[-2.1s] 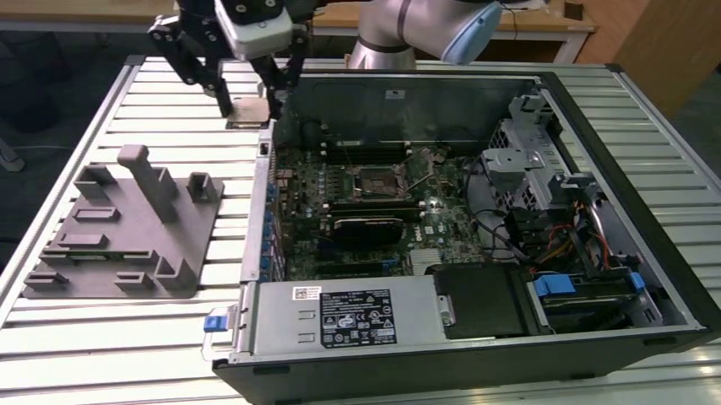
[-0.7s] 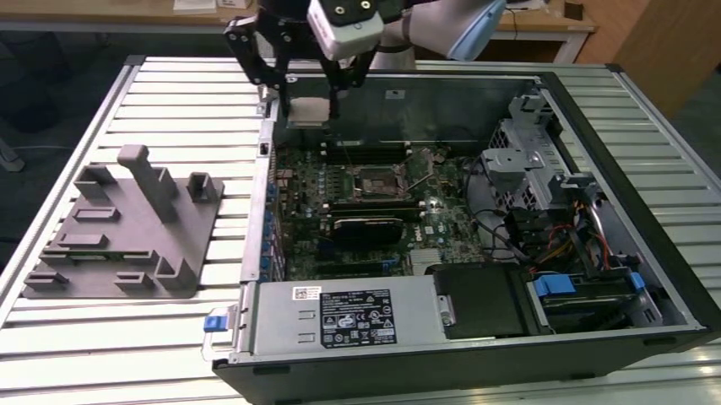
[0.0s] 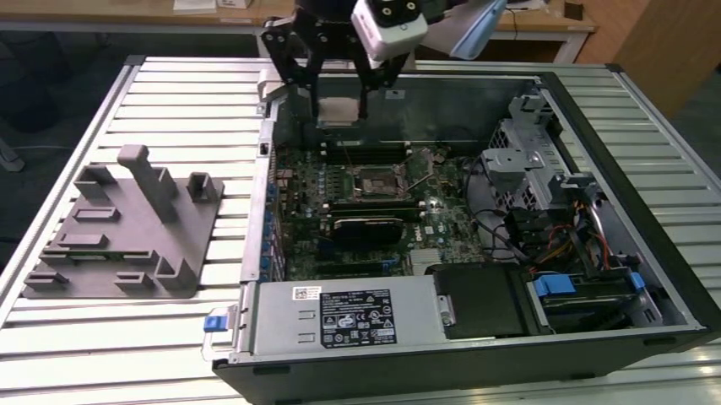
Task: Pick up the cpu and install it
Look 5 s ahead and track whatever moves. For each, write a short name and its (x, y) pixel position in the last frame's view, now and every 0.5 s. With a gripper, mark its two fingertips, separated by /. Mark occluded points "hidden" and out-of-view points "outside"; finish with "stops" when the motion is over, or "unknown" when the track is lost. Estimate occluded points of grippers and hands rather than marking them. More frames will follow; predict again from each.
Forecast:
square silver CPU chip: (338, 111) (356, 111) (369, 111) (377, 111) (385, 111) (390, 114) (392, 117) stops
gripper: (359, 113)/(319, 112) (376, 113)/(337, 112) (392, 113)/(353, 112) (405, 113)/(366, 112) (406, 113)/(367, 112) (406, 117)/(367, 116) (409, 120)/(371, 119) stops

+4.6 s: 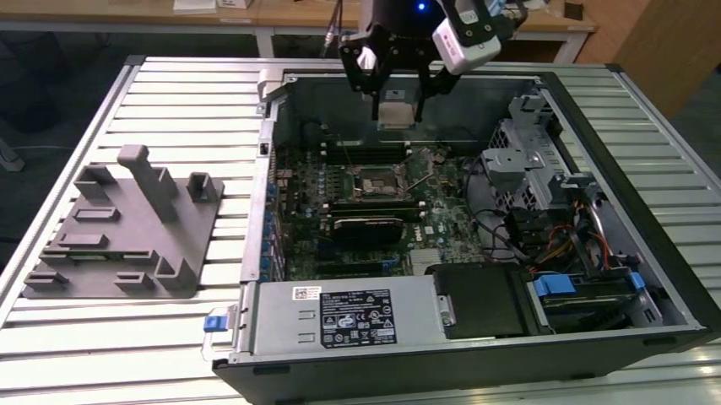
square silver CPU chip: (395, 115) (395, 117) (394, 119) (394, 121) (393, 124) (392, 126) (391, 129) (389, 132) stops
gripper: (412, 117)/(376, 116) (412, 118)/(376, 117) (411, 122)/(375, 121) (409, 123)/(374, 122) (408, 124)/(374, 123) (407, 127)/(373, 126) (406, 130)/(373, 129) (405, 133)/(372, 132) stops

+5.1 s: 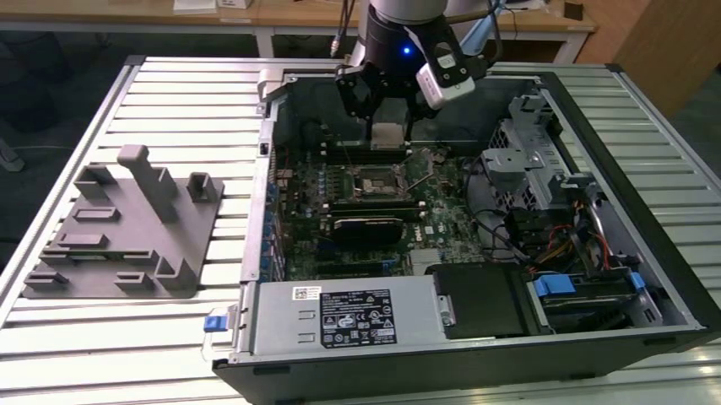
gripper: (402, 137)/(370, 136) (402, 137)/(370, 136) (403, 138)/(371, 136) (404, 139)/(371, 135) (404, 141)/(372, 135) (405, 143)/(373, 135) (405, 145)/(374, 135) (405, 147)/(376, 135) (405, 149)/(377, 136) stops

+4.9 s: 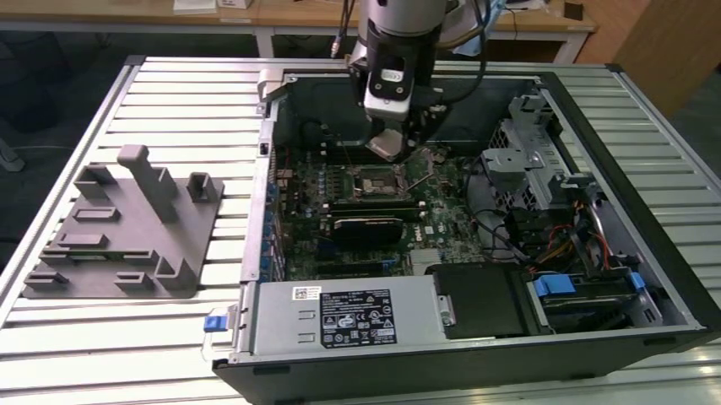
gripper: (404, 153)/(379, 137) (403, 155)/(381, 138) (403, 157)/(382, 138) (402, 159)/(384, 139) (401, 161)/(385, 140) (400, 163)/(387, 141) (398, 165)/(388, 143) (397, 167)/(389, 144) stops

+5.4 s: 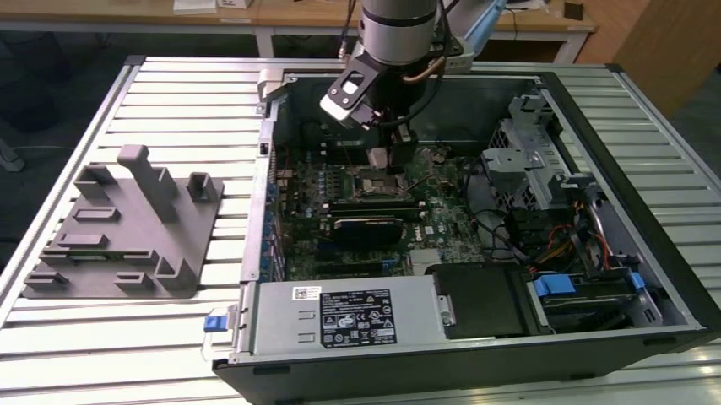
square silver CPU chip: (382, 159) (382, 162) (382, 165) (381, 167) (381, 169) (380, 171) stops
gripper: (392, 172)/(385, 150) (391, 175)/(385, 153) (391, 179)/(384, 157) (390, 182)/(383, 161) (389, 184)/(383, 163) stops

